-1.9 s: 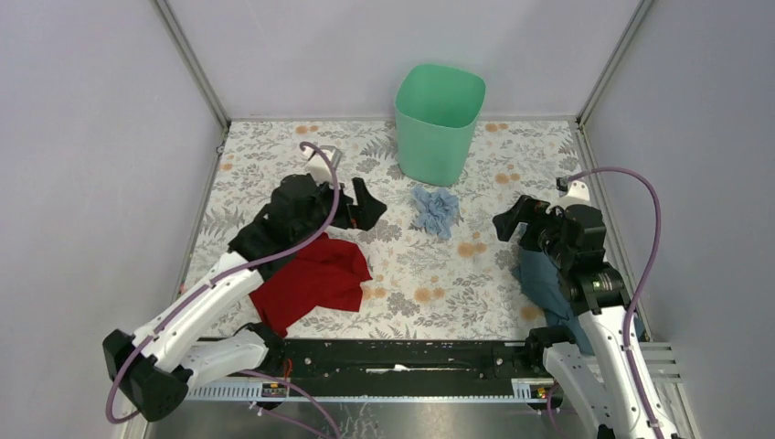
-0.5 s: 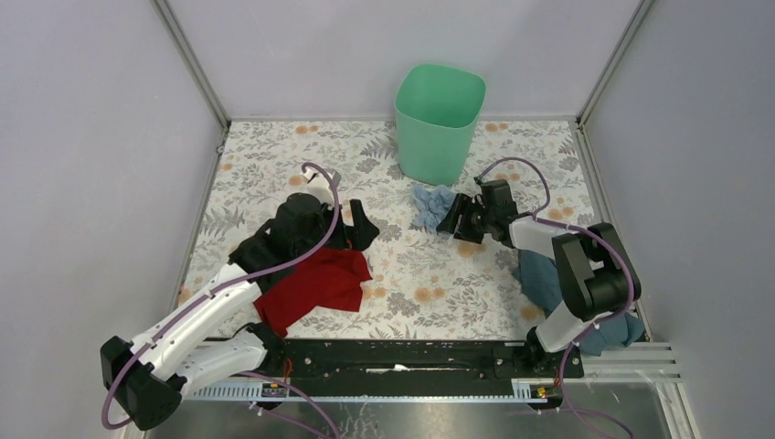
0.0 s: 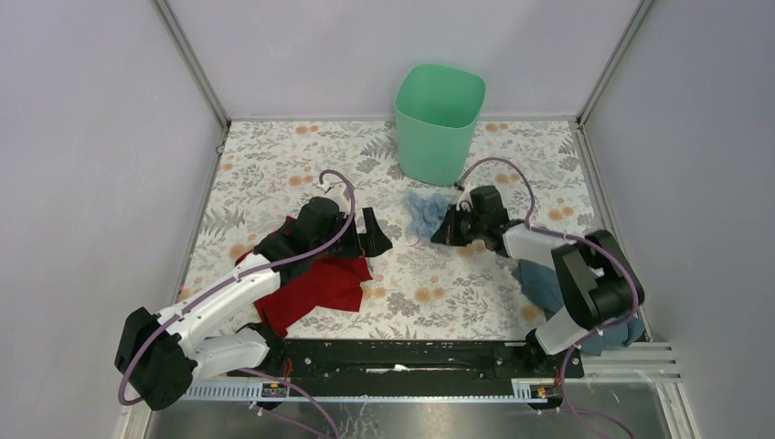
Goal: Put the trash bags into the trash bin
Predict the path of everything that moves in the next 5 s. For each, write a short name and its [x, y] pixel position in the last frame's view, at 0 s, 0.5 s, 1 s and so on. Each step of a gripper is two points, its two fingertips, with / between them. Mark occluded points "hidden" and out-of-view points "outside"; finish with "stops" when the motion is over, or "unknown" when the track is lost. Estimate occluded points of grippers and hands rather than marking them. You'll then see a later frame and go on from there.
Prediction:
light blue plastic trash bag: [429, 216] [413, 261] [415, 258] [415, 255] [406, 248] [409, 243] [423, 243] [431, 243] [425, 226] [411, 206] [418, 233]
robot's left gripper: [362, 245]/[391, 243] [378, 244]/[406, 242] [399, 238]/[416, 239] [383, 224]/[383, 224] [353, 221]/[353, 221] [349, 223]/[349, 223] [388, 235]/[418, 241] [413, 254]/[439, 260] [397, 232]/[397, 232] [387, 215]/[387, 215] [390, 217]/[390, 217]
robot's right gripper: [432, 239]/[432, 239] [431, 282]/[431, 282] [432, 281]/[432, 281] [446, 271]/[446, 271] [459, 262]/[459, 262] [474, 240]/[474, 240] [461, 238]/[461, 238] [459, 237]/[459, 237] [473, 236]/[473, 236] [454, 233]/[459, 232] [445, 248]/[469, 243]

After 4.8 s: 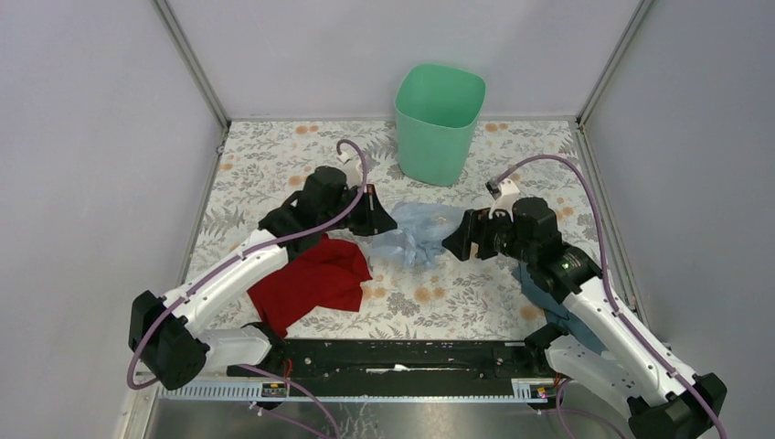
light blue plastic trash bag: [417, 233] [421, 235] [425, 237] [436, 237] [422, 238] [407, 242] [402, 246] [421, 226] [419, 224] [418, 229] [420, 231]
robot's left gripper: [395, 223]/[395, 223] [399, 226]/[399, 226] [423, 219]/[423, 219] [450, 221]/[450, 221] [419, 229]/[419, 229] [389, 240]/[389, 240] [389, 242]/[389, 242] [362, 229]/[382, 223] [355, 233]/[380, 226] [382, 211]/[412, 209] [394, 201]/[409, 201]
robot's right gripper: [443, 242]/[466, 235] [449, 244]/[475, 240] [450, 241]/[470, 242] [462, 226]/[467, 226] [452, 217]/[468, 214] [431, 236]/[453, 243] [421, 237]/[424, 242] [455, 199]/[455, 199] [421, 263]/[433, 260] [423, 256]/[444, 251] [423, 219]/[439, 217]

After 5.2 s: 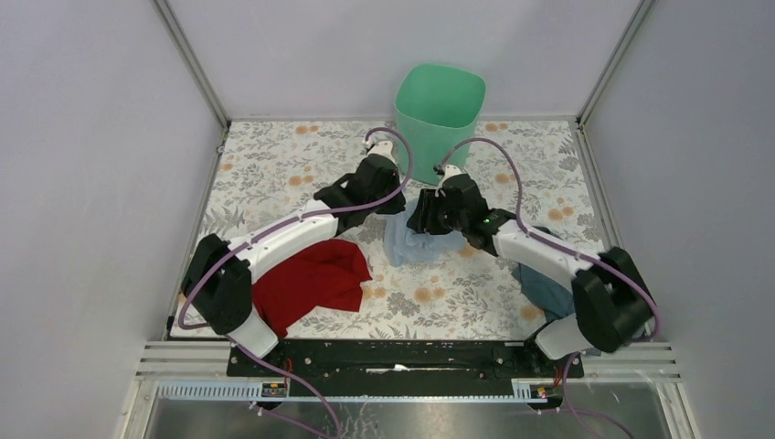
light blue plastic trash bag: [420, 232] [409, 224] [411, 227] [413, 230] [420, 240] [421, 239] [422, 242] [420, 248] [413, 255] stops
robot's left gripper: [402, 201]/[404, 201] [404, 216]/[404, 216] [404, 234]/[404, 234] [397, 228]/[397, 228] [393, 233]/[393, 233] [394, 238]/[394, 238] [392, 248]/[392, 248] [383, 241]/[411, 242] [383, 247]/[415, 252] [380, 248]/[392, 250] [387, 245]/[392, 246]
robot's right gripper: [408, 223]/[421, 223] [408, 239]/[422, 240] [392, 231]/[404, 234] [395, 232]/[416, 235] [422, 233]/[454, 228] [425, 223]/[455, 220] [429, 215]/[439, 214] [431, 224]/[436, 224] [436, 230]/[448, 229] [416, 231]/[440, 228] [403, 230]/[428, 227]

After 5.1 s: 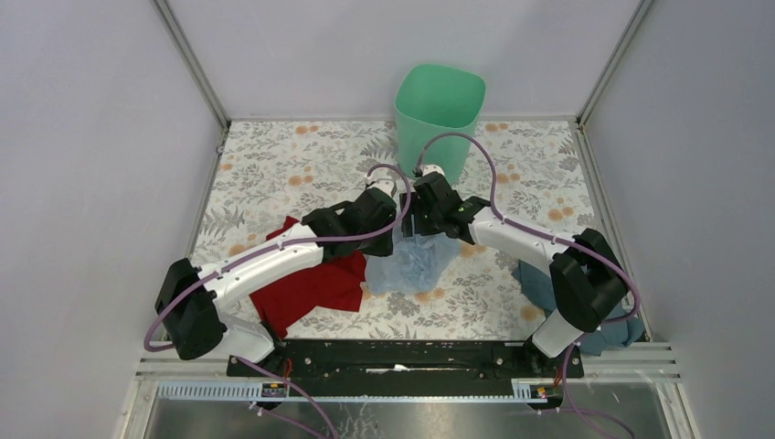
light blue plastic trash bag: [411, 253] [412, 252] [420, 252] [397, 228] [352, 120] [347, 146] [336, 113] [325, 79] [319, 118] [333, 180] [330, 155]
robot's left gripper: [387, 246]/[392, 247] [388, 247]/[389, 247] [389, 243]/[389, 243] [356, 198]/[356, 198] [300, 142]/[300, 142] [323, 109]/[323, 109] [327, 187]/[327, 187] [296, 103]/[296, 103] [320, 236]/[320, 236] [278, 141]/[278, 141] [317, 105]/[317, 105]
robot's right gripper: [404, 228]/[428, 225] [416, 224]/[429, 223] [438, 229]/[438, 229] [410, 208]/[410, 208] [382, 153]/[382, 153] [368, 148]/[368, 148] [434, 218]/[434, 218] [385, 133]/[385, 133] [409, 243]/[409, 243] [420, 157]/[420, 157] [381, 166]/[381, 166]

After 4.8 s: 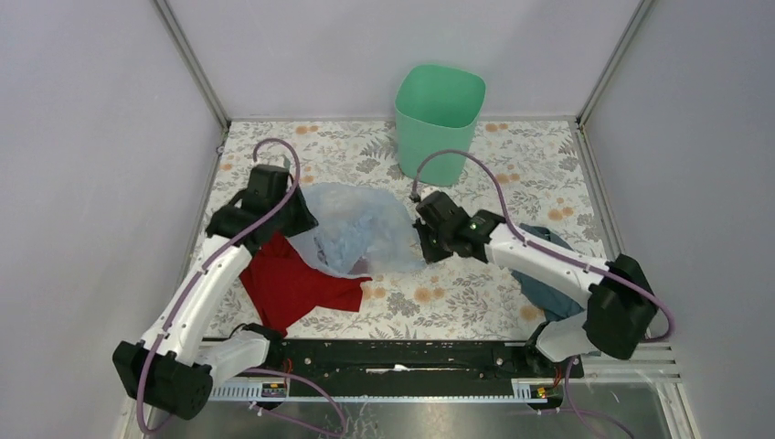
light blue plastic trash bag: [356, 229] [325, 138] [325, 134] [328, 147] [311, 146] [357, 180] [355, 169] [347, 199] [361, 221] [392, 230] [407, 229]
robot's left gripper: [316, 219]/[316, 219] [274, 132]/[274, 132] [303, 127]/[303, 127] [316, 215]/[316, 215] [262, 144]/[262, 144] [308, 154]/[308, 154] [315, 229]/[315, 229] [305, 179]/[305, 179] [354, 188]/[354, 188] [411, 192]/[411, 192] [417, 186]/[417, 186]
robot's right gripper: [424, 252]/[424, 252] [414, 147]/[414, 147] [387, 144]/[387, 144] [402, 234]/[402, 234] [414, 145]/[414, 145] [397, 203]/[397, 203] [416, 239]/[416, 239] [423, 200]/[423, 200] [410, 212]/[410, 212] [400, 224]/[417, 213] [389, 221]/[413, 207]

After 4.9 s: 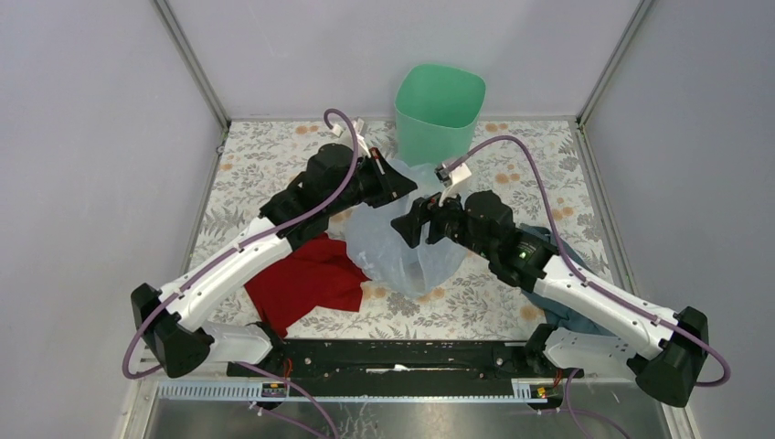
light blue plastic trash bag: [407, 229] [406, 226] [418, 230] [485, 239] [510, 244] [506, 245] [513, 241] [541, 226] [557, 198] [512, 186] [441, 182]
green trash bin: [438, 124] [438, 124] [438, 124] [438, 124] [438, 124] [441, 127] [441, 160] [439, 197] [440, 211] stops
robot's left gripper: [416, 184]/[416, 184] [421, 187]/[421, 187] [372, 173]/[403, 164] [387, 132]/[422, 120] [402, 131]/[429, 111] [412, 127]/[423, 119] [405, 139]/[405, 139] [393, 171]/[393, 171] [398, 177]/[401, 177] [358, 166]/[394, 169] [304, 170]/[345, 169]
robot's right gripper: [392, 221]/[416, 207] [388, 209]/[398, 204] [432, 216]/[432, 216] [487, 221]/[487, 221] [506, 223]/[506, 223] [514, 222]/[514, 222] [514, 219]/[514, 219] [565, 196]/[565, 196] [550, 168]/[550, 168] [478, 110]/[478, 110] [417, 120]/[417, 120]

